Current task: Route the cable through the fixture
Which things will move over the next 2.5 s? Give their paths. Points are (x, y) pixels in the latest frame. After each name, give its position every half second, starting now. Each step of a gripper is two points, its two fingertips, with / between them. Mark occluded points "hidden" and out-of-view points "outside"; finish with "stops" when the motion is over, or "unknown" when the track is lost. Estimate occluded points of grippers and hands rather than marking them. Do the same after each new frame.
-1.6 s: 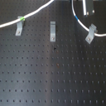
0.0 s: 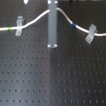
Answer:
white cable with colored tape: (53, 9) (52, 13) (53, 24) (53, 30) (53, 24) (53, 23)
robot gripper: (53, 10)/(53, 8) (46, 15)/(46, 13) (46, 26)/(46, 24) (45, 33)/(45, 31) (43, 25)/(43, 23) (47, 24)/(47, 21)

